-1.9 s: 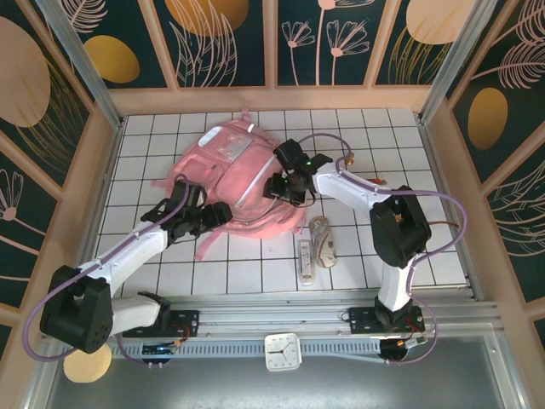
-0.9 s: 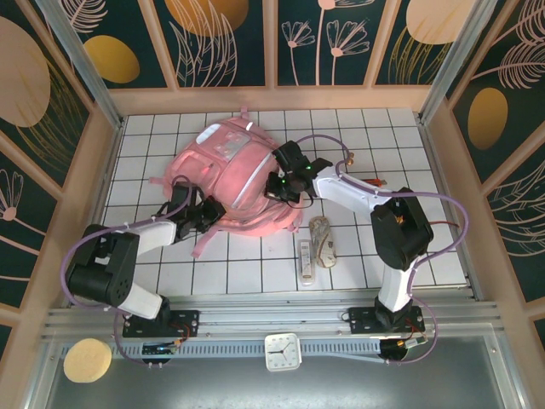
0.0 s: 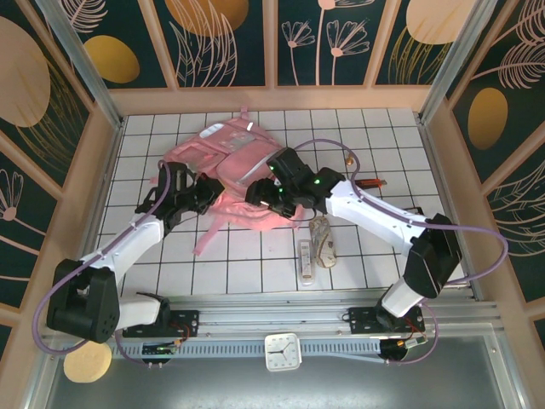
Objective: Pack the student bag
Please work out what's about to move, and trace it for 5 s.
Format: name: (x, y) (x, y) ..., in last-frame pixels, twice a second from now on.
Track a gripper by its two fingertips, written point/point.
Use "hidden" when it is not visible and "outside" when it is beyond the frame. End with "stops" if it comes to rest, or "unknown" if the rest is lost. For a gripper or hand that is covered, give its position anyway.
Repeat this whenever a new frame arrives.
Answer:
pink backpack: (232, 175) (233, 172) (234, 172) (236, 172) (238, 175) (245, 180) (236, 186) (230, 186) stops
robot's left gripper: (223, 188)/(224, 187) (229, 177)/(229, 177) (230, 177)/(230, 177) (231, 179)/(231, 179) (228, 187)/(228, 186) (208, 190)/(223, 183) (215, 189)/(236, 206) (220, 205)/(239, 230) (211, 205)/(233, 230) stops
robot's right gripper: (250, 201)/(269, 209) (240, 194)/(258, 201) (246, 198)/(257, 201) (255, 200)/(256, 200) (282, 200)/(283, 200) (276, 193)/(277, 193) (251, 185)/(251, 185) (268, 225)/(287, 223) (257, 219)/(276, 209) (260, 227)/(275, 216) (267, 224)/(269, 222)

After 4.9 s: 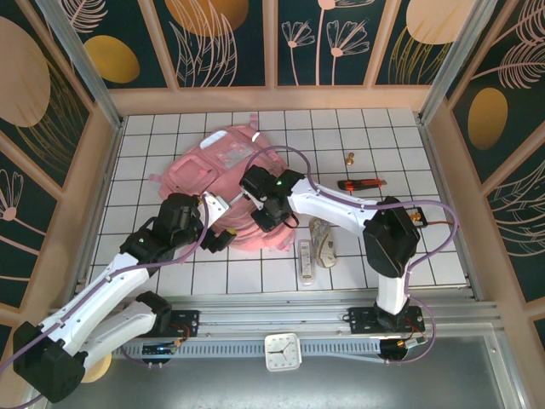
pink backpack: (229, 187) (230, 188) (230, 189) (230, 191) (226, 197) (220, 203) (215, 208) stops
robot's left gripper: (210, 205)/(231, 229) (215, 210)/(233, 235) (224, 204)/(240, 225) (240, 216)/(240, 216) (227, 220)/(227, 221) (221, 204)/(239, 231) (243, 205)/(243, 205) (246, 208)/(246, 209) (241, 206)/(242, 207) (229, 184)/(253, 203) (191, 204)/(215, 191)
robot's right gripper: (266, 225)/(272, 220) (267, 219)/(267, 219) (262, 215)/(262, 215) (262, 211)/(262, 211) (293, 192)/(293, 192) (271, 193)/(271, 193) (264, 194)/(264, 194) (272, 187)/(273, 187) (259, 172)/(260, 172) (284, 142)/(303, 139) (257, 163)/(272, 162)

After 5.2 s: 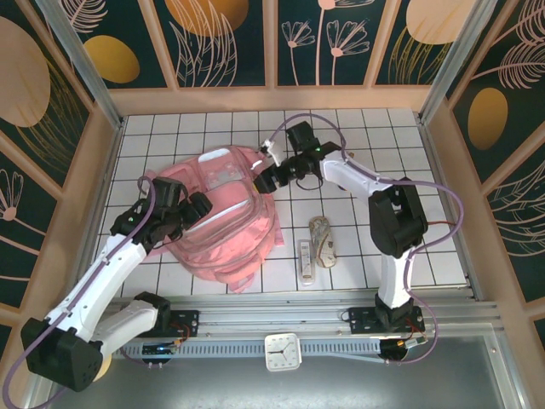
pink backpack: (216, 210) (216, 210) (222, 199) (223, 196) (223, 196) (223, 196) (223, 196) (224, 196) (228, 197) (230, 197) (234, 197)
robot's left gripper: (184, 222)/(205, 205) (179, 243)/(198, 226) (175, 200)/(196, 188) (177, 205)/(198, 194) (177, 206)/(198, 194) (177, 206)/(199, 195) (178, 207)/(199, 195) (184, 206)/(195, 198) (188, 205)/(197, 199) (183, 206)/(193, 201) (195, 207)/(203, 203)
robot's right gripper: (254, 187)/(264, 179) (252, 208)/(255, 192) (252, 234)/(253, 212) (252, 209)/(257, 189) (247, 210)/(251, 191) (247, 214)/(249, 201) (248, 212)/(249, 208) (253, 216)/(253, 216) (247, 224)/(248, 224) (247, 228)/(248, 228) (237, 233)/(237, 233)

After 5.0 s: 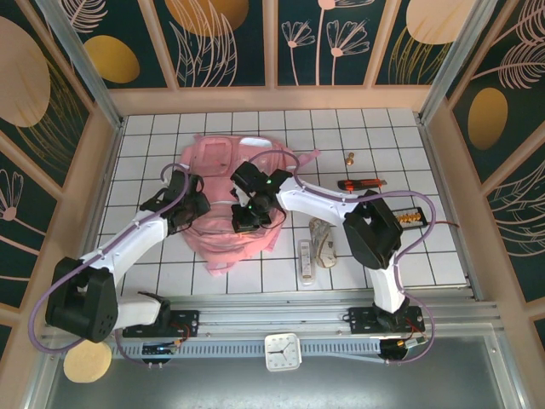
pink backpack: (234, 197) (239, 196) (236, 194) (240, 191) (259, 187) (257, 186) (253, 183) stops
robot's left gripper: (195, 207)/(203, 203) (195, 206)/(213, 197) (186, 215)/(203, 209) (177, 199)/(198, 189) (213, 206)/(213, 206) (226, 211)/(227, 211) (223, 215)/(223, 215) (204, 208)/(214, 205) (242, 176)/(259, 188) (236, 172)/(255, 183) (230, 167)/(250, 178)
robot's right gripper: (237, 233)/(237, 233) (222, 221)/(222, 221) (215, 218)/(216, 218) (232, 219)/(233, 220) (270, 213)/(271, 214) (246, 225)/(247, 225) (222, 210)/(225, 212) (233, 195)/(249, 206) (290, 176)/(306, 188) (283, 180)/(297, 189) (275, 178)/(284, 184)

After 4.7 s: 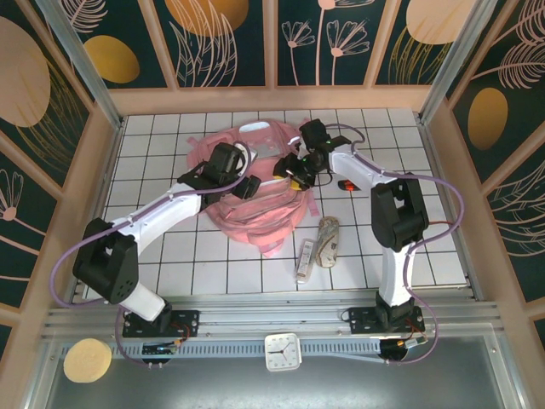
robot's left gripper: (234, 170)/(253, 181) (228, 171)/(248, 183) (234, 174)/(252, 189) (242, 171)/(249, 176) (237, 159)/(238, 159) (239, 158)/(240, 158) (237, 156)/(237, 156) (232, 160)/(232, 160) (231, 162)/(231, 162) (231, 163)/(232, 163) (235, 167)/(236, 167)
robot's right gripper: (275, 178)/(288, 186) (276, 178)/(278, 180) (272, 169)/(272, 170) (274, 167)/(275, 168) (282, 164)/(291, 175) (271, 167)/(283, 175) (286, 176)/(287, 176) (289, 161)/(314, 170) (320, 224)/(349, 232) (314, 235)/(341, 238) (323, 231)/(336, 233)

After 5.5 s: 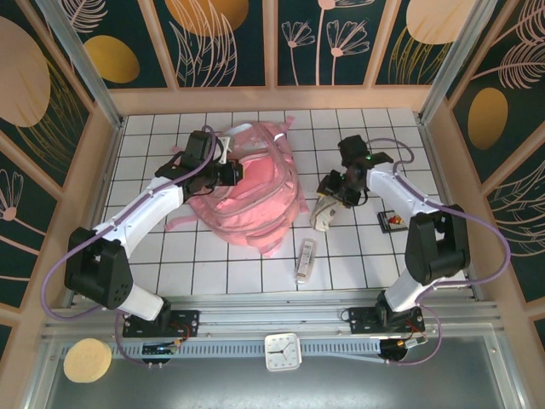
beige patterned pencil pouch: (326, 209) (311, 194) (295, 179) (279, 164) (275, 168) (268, 171) (258, 171) (256, 172) (254, 174) stops
robot's left gripper: (240, 172)/(240, 172) (245, 173)/(246, 173) (252, 173)/(253, 173) (250, 172)/(251, 172) (248, 172)/(248, 172) (250, 171)/(250, 171) (250, 171)/(250, 171) (251, 172)/(251, 172) (249, 176)/(250, 176) (248, 181)/(249, 181) (248, 181)/(249, 181)
robot's right gripper: (322, 195)/(336, 203) (319, 166)/(330, 177) (292, 144)/(302, 156) (277, 148)/(290, 163) (277, 156)/(282, 162) (268, 162)/(276, 170) (262, 165)/(277, 179) (298, 191)/(323, 204) (314, 242)/(342, 256) (292, 246)/(318, 253) (292, 252)/(315, 258)

